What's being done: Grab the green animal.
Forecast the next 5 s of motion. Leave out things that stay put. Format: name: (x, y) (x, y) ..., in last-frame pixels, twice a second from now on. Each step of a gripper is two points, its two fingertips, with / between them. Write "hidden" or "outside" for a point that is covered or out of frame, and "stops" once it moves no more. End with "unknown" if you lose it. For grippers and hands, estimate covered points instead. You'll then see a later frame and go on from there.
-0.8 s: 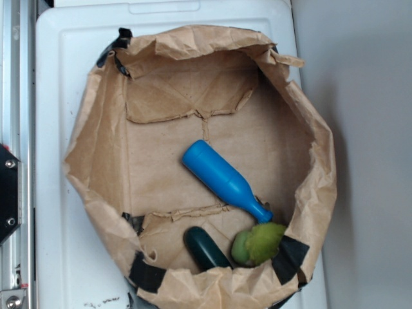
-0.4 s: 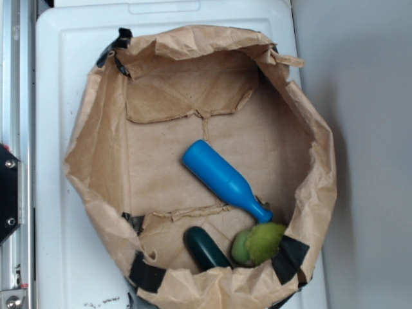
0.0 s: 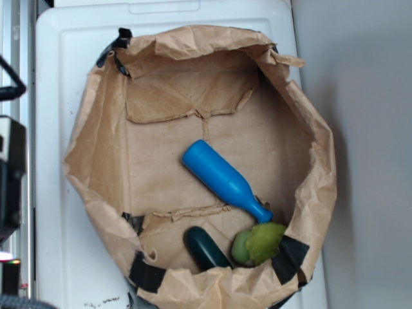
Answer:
green plush animal: (259, 245) (259, 245) (259, 245) (259, 245) (259, 245) (259, 245) (259, 245) (267, 250) (277, 255) (278, 253) (273, 248)
blue plastic bottle: (224, 180) (224, 180) (224, 180) (224, 180) hidden (224, 180) (224, 180) hidden hidden (225, 176) (217, 172)
black robot gripper: outside outside (122, 180)/(174, 180) (176, 179)/(227, 179) (189, 178)/(240, 178) (195, 163)/(246, 165) (199, 190)/(247, 191) (223, 219)/(268, 224) (244, 224)/(291, 233) (240, 218)/(289, 226) (233, 212)/(283, 218)

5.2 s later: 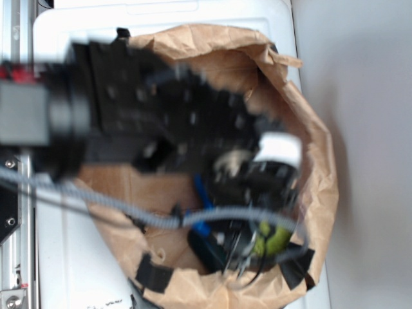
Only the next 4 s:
green plush animal: (268, 242) (265, 241) (265, 241) (272, 243) (279, 248) (288, 247) (297, 242) hidden hidden
black robot gripper: (229, 203)/(280, 210) (234, 163)/(288, 166) (206, 162)/(261, 162) (216, 199)/(269, 199) (231, 220)/(282, 223) (250, 224)/(295, 226) (271, 223)/(305, 223) (264, 210)/(301, 210) (257, 196)/(296, 196)

